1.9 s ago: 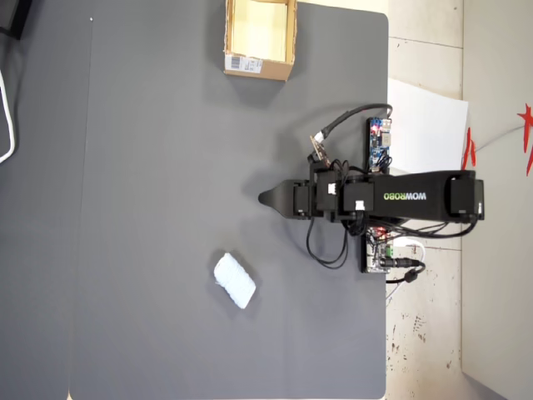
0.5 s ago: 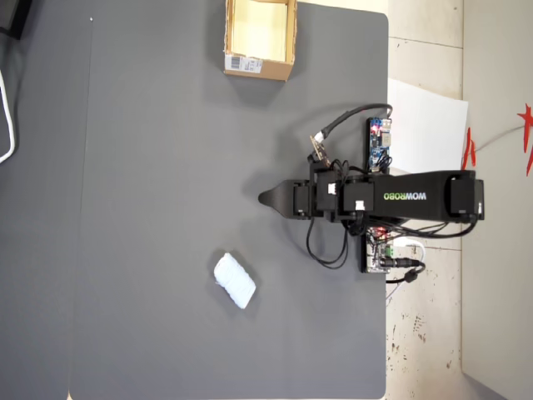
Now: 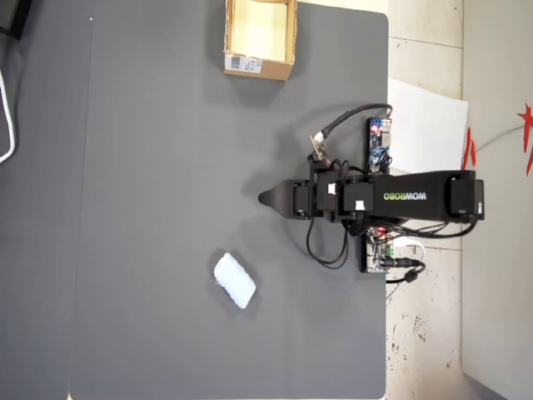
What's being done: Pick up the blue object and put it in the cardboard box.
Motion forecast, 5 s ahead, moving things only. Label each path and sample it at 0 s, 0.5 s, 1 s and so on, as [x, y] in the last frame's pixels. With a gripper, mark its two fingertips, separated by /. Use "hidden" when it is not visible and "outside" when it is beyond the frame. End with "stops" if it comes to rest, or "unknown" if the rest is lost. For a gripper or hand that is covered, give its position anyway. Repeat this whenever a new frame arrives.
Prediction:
light blue rolled cloth: [235, 281] [235, 281] [235, 281] [235, 281] [235, 281] [235, 281] [235, 281] [234, 281] [237, 278] [241, 270] [247, 242]
black robot gripper: [258, 198]/[263, 200] [258, 198]/[263, 200] [258, 202]/[263, 203] [261, 226]/[266, 225] [266, 261]/[271, 258] [253, 273]/[264, 266] [240, 285]/[257, 274] [228, 295]/[250, 279] [229, 290]/[247, 278] [232, 283]/[248, 274] [237, 253]/[251, 248]

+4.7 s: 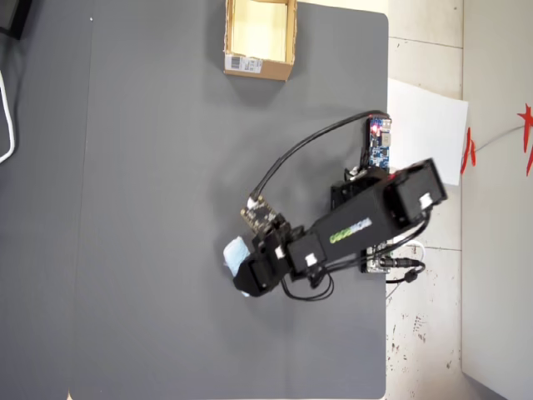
light blue rolled cloth: [243, 266] [249, 225] [254, 185] [261, 144] [272, 101] [271, 57] [265, 21] [252, 24] stops
black robot gripper: [234, 280]/[249, 272] [239, 235]/[252, 232] [244, 190]/[256, 193] [251, 144]/[259, 152] [263, 91]/[265, 109] [265, 41]/[264, 66] [263, 6]/[262, 36] [258, 23]/[257, 60] [244, 97]/[249, 122] [246, 168]/[252, 175] [254, 191]/[259, 194]

